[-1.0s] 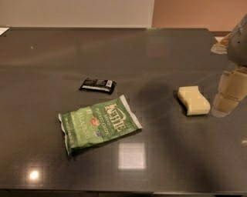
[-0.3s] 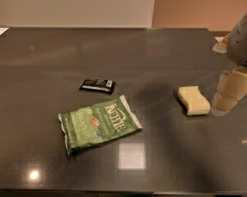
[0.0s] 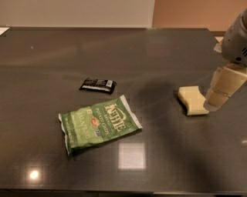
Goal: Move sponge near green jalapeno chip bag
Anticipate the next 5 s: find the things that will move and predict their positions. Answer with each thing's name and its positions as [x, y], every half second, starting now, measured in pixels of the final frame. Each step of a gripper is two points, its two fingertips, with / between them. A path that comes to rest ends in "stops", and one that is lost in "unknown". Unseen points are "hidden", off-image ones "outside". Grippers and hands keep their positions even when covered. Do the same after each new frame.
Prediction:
yellow sponge: [194, 101] [194, 101] [194, 101] [194, 101] [194, 101] [194, 101] [194, 101] [188, 101] [181, 100] [164, 99] [146, 99]
robot gripper: [210, 108]/[217, 49] [195, 103]/[221, 59] [184, 101]/[220, 70] [177, 101]/[218, 79] [175, 102]/[217, 85] [174, 105]/[215, 90] [176, 108]/[209, 97] [181, 107]/[199, 100] [178, 104]/[190, 98] [162, 106]/[172, 98] [145, 108]/[154, 98]

